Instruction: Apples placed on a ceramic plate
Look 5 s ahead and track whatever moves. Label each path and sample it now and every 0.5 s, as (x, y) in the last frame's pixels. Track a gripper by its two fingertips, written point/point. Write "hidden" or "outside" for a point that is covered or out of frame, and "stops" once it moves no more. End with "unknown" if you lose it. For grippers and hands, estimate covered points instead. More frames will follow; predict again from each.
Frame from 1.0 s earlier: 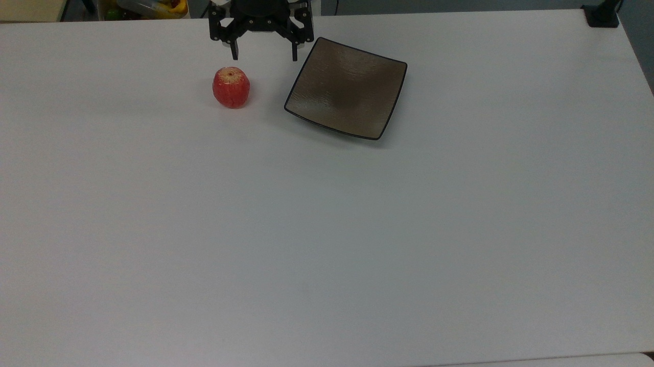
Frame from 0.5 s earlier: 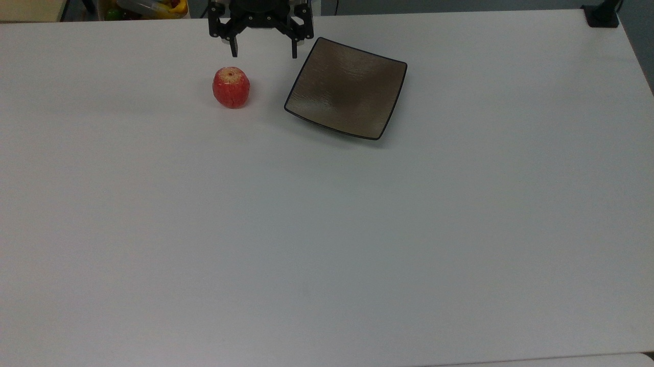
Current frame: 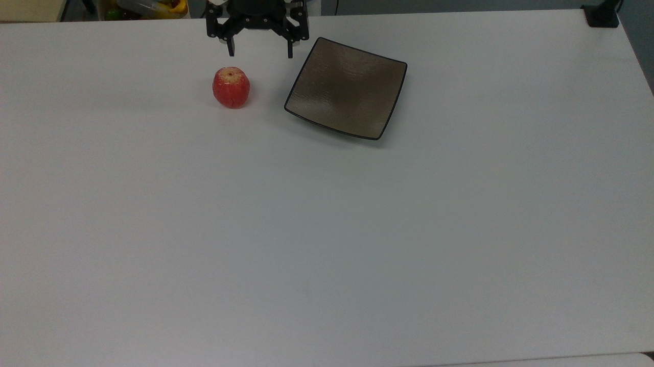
red apple: (231, 88) (231, 88) (231, 88) (231, 88) (233, 88) (237, 87) (266, 85) (324, 82) (357, 82) (352, 82) (350, 83)
gripper: (234, 51)/(287, 53) (212, 58)/(261, 62) (210, 76)/(254, 77) (213, 87)/(255, 86) (216, 88)/(250, 87) (215, 88)/(248, 87) (248, 82)/(284, 85) (312, 77)/(346, 78) (311, 77)/(353, 78) (300, 73)/(346, 75) (256, 44)/(307, 52)

